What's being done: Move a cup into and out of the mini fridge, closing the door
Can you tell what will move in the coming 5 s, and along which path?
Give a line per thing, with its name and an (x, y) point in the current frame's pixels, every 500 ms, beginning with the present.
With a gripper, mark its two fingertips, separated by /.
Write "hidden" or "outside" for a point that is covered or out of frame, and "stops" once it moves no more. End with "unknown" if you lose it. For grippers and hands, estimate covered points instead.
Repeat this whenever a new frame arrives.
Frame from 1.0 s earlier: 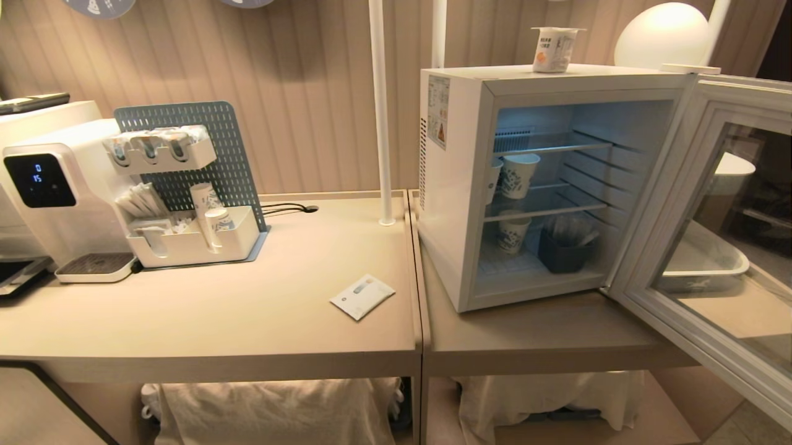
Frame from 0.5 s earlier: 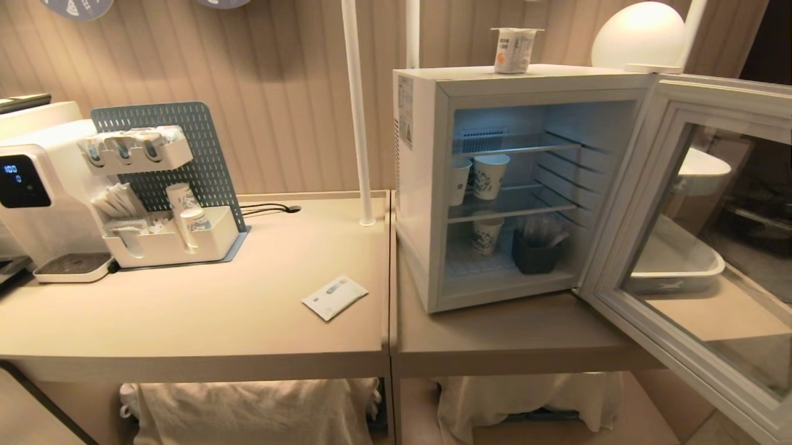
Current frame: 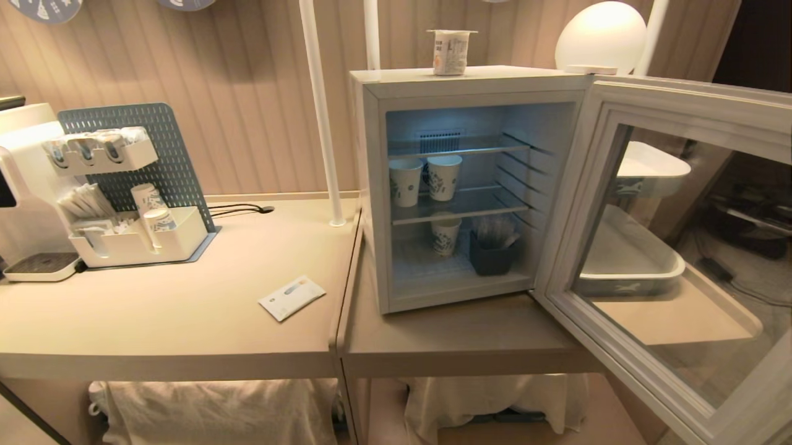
white mini fridge door with glass window: (678, 253) (646, 254) (629, 256) (622, 258) (620, 259) (612, 262) (505, 269) (393, 224) (385, 201) stops
robot's right gripper: outside outside outside outside (699, 272)/(699, 273) (627, 286)/(627, 287) (506, 236)/(507, 236) (441, 194)/(443, 194) (386, 167)/(388, 167) (389, 187)/(391, 187) (582, 98)/(584, 98)

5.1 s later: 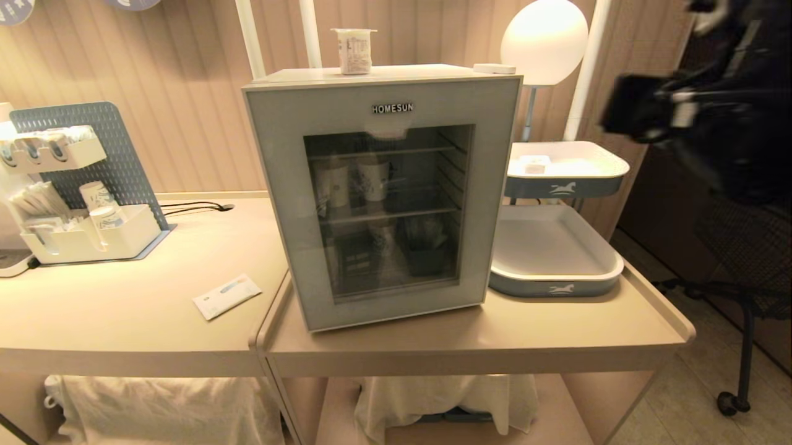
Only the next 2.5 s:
robot's right gripper: (637, 86)/(640, 86) outside stops

